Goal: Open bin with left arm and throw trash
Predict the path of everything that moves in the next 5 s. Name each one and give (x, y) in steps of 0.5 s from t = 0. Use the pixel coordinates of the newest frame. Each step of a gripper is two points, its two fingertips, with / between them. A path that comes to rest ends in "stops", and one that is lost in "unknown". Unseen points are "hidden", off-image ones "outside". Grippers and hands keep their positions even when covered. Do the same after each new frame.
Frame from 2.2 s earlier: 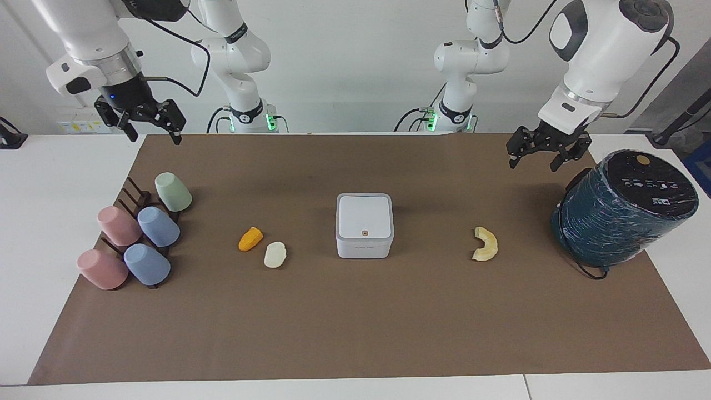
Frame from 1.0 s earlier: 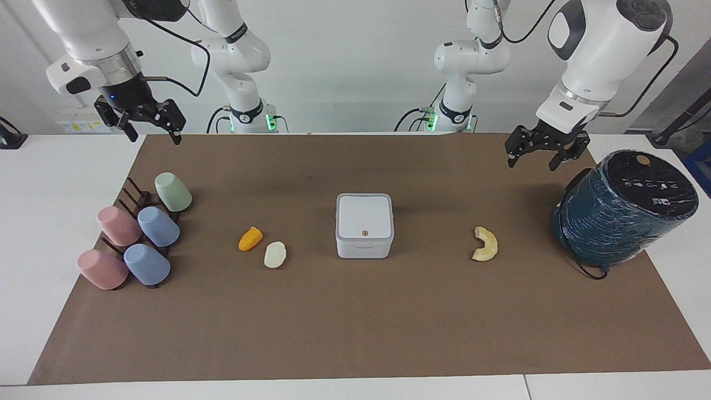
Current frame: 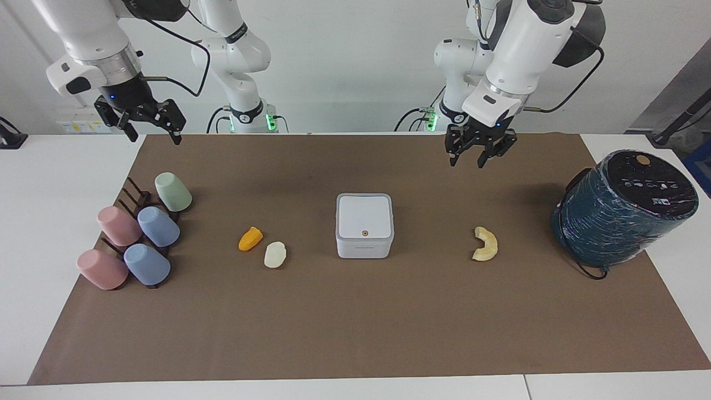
white bin lid: (364, 216) (364, 216) (364, 216) (364, 216) (364, 216) (364, 216) (364, 216) (364, 203) (364, 191) stops
robot's left gripper: (455, 162)/(484, 164) (424, 184)/(424, 184) (390, 207)/(391, 207) (377, 219)/(378, 219) (365, 226)/(365, 226) (362, 229)/(363, 229) (363, 228)/(363, 228) (380, 212)/(380, 212) (415, 191)/(415, 191) (488, 182)/(489, 182) (510, 190)/(527, 191)
robot's right gripper: (136, 139)/(177, 142) (136, 139)/(177, 142) (136, 139)/(177, 142) (136, 139)/(177, 142) (136, 139)/(177, 142) (136, 139)/(177, 142) (136, 139)/(177, 142) (136, 139)/(177, 142) (136, 139)/(177, 142) (156, 153)/(198, 153) (190, 208)/(226, 211)

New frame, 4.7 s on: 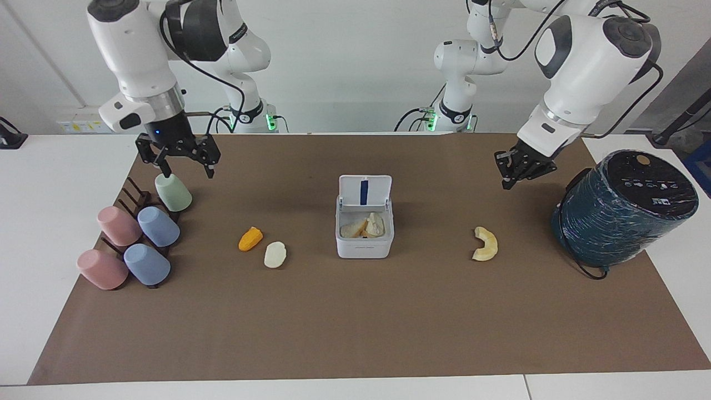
orange food scrap: (250, 239) (250, 239) (250, 239) (249, 239) (249, 238) (278, 230) (339, 221) (363, 220) (362, 229) stops
curved yellow scrap: (487, 243) (487, 243) (487, 243) (487, 243) (487, 243) (487, 244) (489, 247) (496, 247) (480, 244) (437, 232) (387, 216)
robot's left gripper: (506, 186)/(507, 186) (502, 198)/(529, 200) (494, 219)/(530, 227) (492, 230)/(523, 238) (483, 249)/(508, 255) (485, 252)/(496, 255) (493, 255)/(497, 256) (503, 255)/(506, 255) (493, 253)/(496, 253) (446, 240)/(448, 240) (388, 221)/(390, 221)
robot's right gripper: (169, 174)/(209, 175) (208, 225)/(241, 230) (227, 235)/(256, 242) (235, 239)/(253, 243) (243, 241)/(253, 243) (268, 230)/(279, 231) (335, 222)/(345, 224) (355, 220)/(365, 222) (346, 216)/(370, 220) (293, 237)/(324, 240) (237, 252)/(272, 253)

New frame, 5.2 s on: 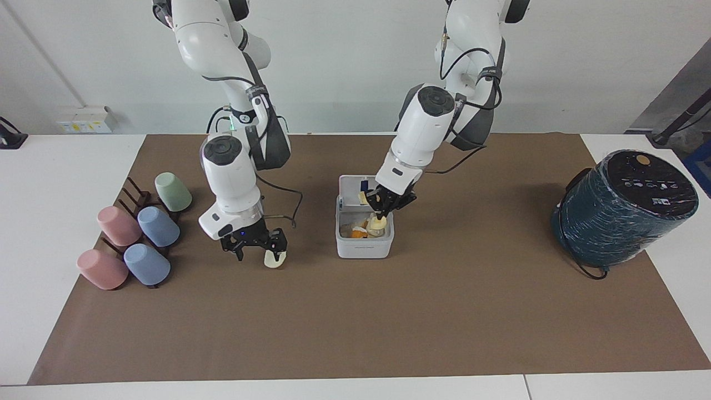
off-white oval scrap: (274, 254) (274, 254) (274, 255) (276, 256) (292, 244) (350, 223) (358, 221) (354, 224) (347, 229) stops
curved yellow scrap: (373, 211) (366, 221) (360, 226) stops
robot's left gripper: (381, 218)/(383, 218) (371, 216)/(385, 215) (387, 212)/(413, 209) (473, 197)/(500, 195) (525, 172)/(557, 172) (543, 153)/(578, 156) (531, 160)/(564, 162) stops
robot's right gripper: (242, 258)/(275, 258) (250, 257)/(281, 256) (260, 258)/(287, 257) (273, 259)/(281, 259) (291, 243)/(294, 243) (357, 220)/(360, 220) (361, 219)/(364, 220) (353, 219)/(373, 221) (345, 219)/(373, 220) (279, 240)/(315, 241) (196, 214)/(236, 219)

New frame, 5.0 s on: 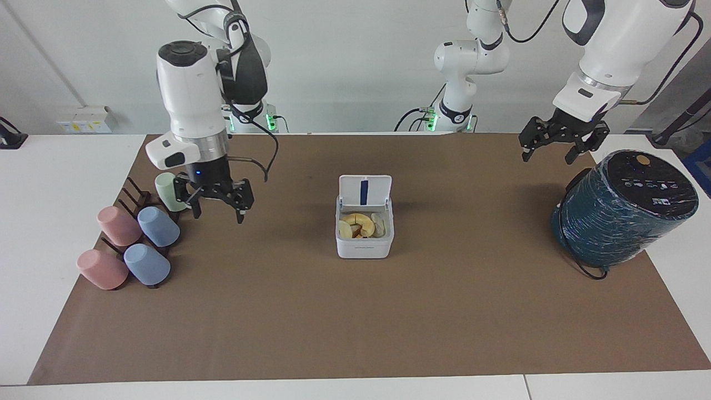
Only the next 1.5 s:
robot's right gripper: (199, 216)/(239, 220) (152, 166)/(192, 172) (134, 146)/(175, 150) (142, 148)/(183, 150)

